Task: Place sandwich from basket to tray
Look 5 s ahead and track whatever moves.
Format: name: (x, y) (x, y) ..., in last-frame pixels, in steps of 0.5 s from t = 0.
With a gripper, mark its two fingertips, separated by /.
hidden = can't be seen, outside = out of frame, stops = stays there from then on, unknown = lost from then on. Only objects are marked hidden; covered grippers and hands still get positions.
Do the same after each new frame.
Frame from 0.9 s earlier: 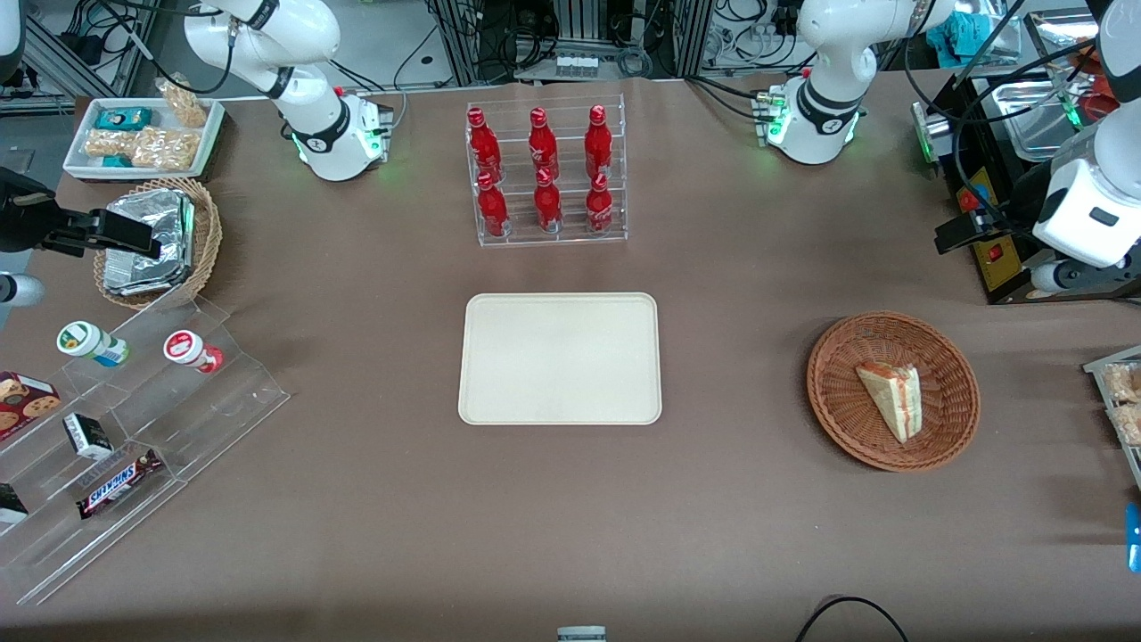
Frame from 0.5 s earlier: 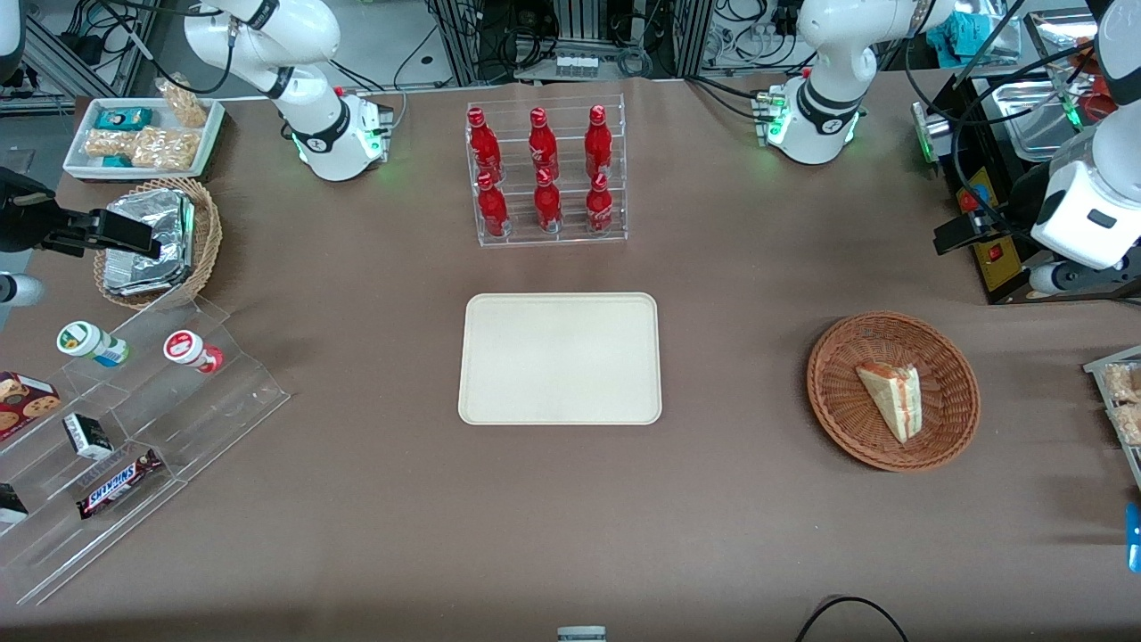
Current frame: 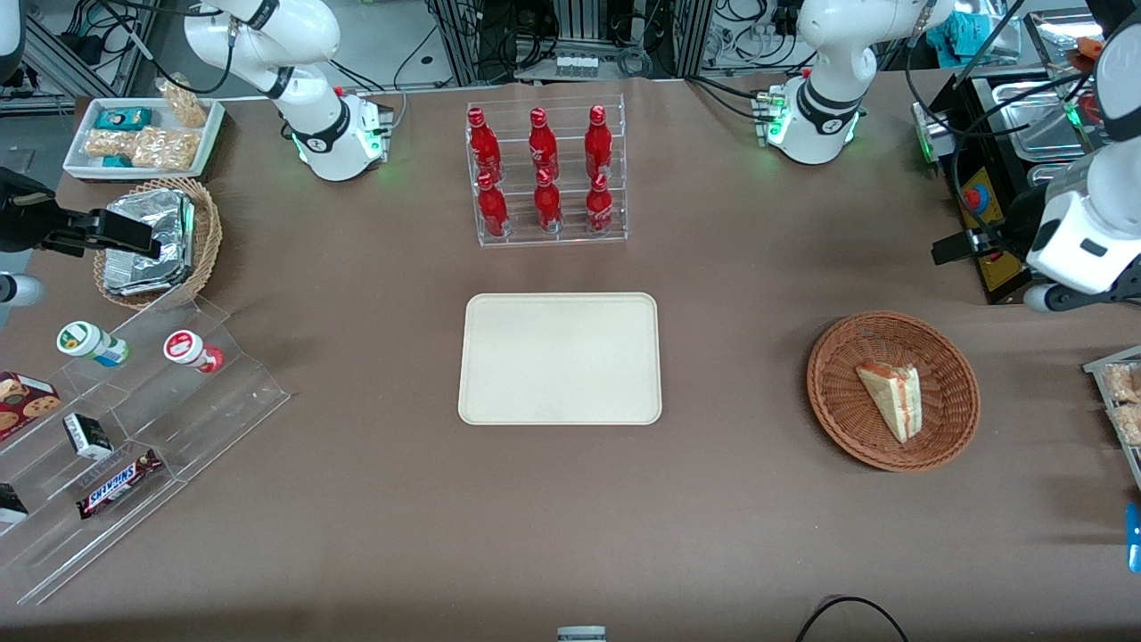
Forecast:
triangular sandwich: (893, 398) (893, 398) (893, 398) (893, 398) (893, 398) (882, 394) (841, 379) (771, 366) (666, 355) (569, 346) (556, 342)
gripper: (938, 256)/(1003, 239) (911, 319)/(964, 302) (898, 359)/(944, 341) (884, 384)/(927, 367) (868, 384)/(908, 368) (876, 382)/(894, 375) (872, 367)/(884, 363) (760, 333)/(770, 331) (644, 321)/(655, 319) (560, 318)/(573, 317) (535, 323)/(570, 320)

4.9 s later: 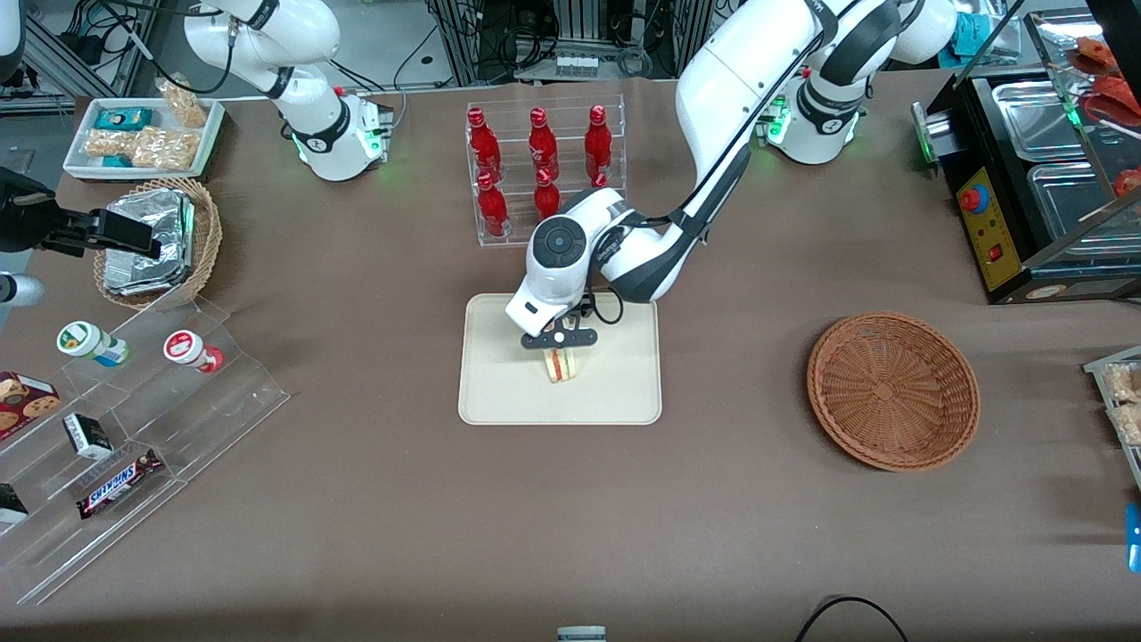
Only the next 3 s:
gripper: (538, 321)/(568, 319) (537, 342)/(585, 336) (662, 348)/(718, 334) (855, 287)/(919, 275) (942, 265)/(1009, 257) (937, 261)/(1005, 248) (910, 269)/(977, 253)

